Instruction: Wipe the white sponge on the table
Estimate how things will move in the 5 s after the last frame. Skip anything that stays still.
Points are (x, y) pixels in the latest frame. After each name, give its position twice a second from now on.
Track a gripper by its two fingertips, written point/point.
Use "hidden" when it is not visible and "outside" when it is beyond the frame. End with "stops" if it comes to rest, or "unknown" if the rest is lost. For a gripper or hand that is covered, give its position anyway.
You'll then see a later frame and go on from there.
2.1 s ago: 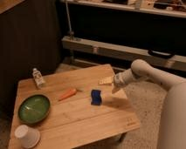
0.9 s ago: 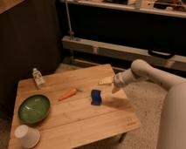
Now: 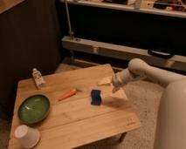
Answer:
robot's right gripper: (96, 85)/(110, 90) (95, 88)/(111, 91) (93, 91)/(109, 94) (92, 93)/(107, 95) (90, 93)/(106, 95) (89, 94)/(104, 96) (88, 95)/(103, 97) (88, 94)/(102, 97) (87, 93)/(102, 96) (87, 94)/(102, 97) (87, 95)/(102, 97)

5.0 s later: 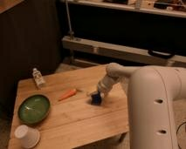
blue sponge: (96, 97) (96, 97) (93, 98) (92, 98) stops
robot's right gripper: (87, 95)/(102, 97) (88, 95)/(101, 97) (90, 96)/(99, 98) (90, 97)/(99, 98) (90, 97)/(99, 98) (87, 96)/(100, 98) (87, 96)/(101, 97) (85, 95)/(100, 97) (84, 94)/(99, 96) (84, 94)/(98, 96) (89, 96)/(94, 96)

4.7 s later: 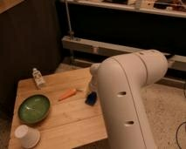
blue sponge: (92, 98) (92, 98) (95, 97) (100, 95) (105, 97) (108, 99) (109, 103) (110, 111) (106, 119) (102, 124) (99, 124)
robot's right gripper: (86, 95)/(96, 96) (91, 96)/(92, 96) (95, 94)/(96, 94) (100, 92)/(101, 92) (106, 94)/(107, 94) (108, 96)/(109, 96) (111, 99)/(112, 99) (112, 107)/(113, 107) (108, 115)/(109, 115) (101, 121)/(103, 121) (100, 120)/(101, 120)

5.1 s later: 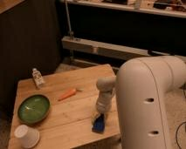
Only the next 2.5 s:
blue sponge: (99, 124) (99, 124) (99, 124) (94, 122) (88, 121) (84, 119)
robot's right gripper: (99, 120)/(100, 120) (99, 120)/(100, 120) (99, 120)/(100, 120) (99, 120)/(100, 120) (96, 119)/(97, 119) (80, 114)/(81, 114)

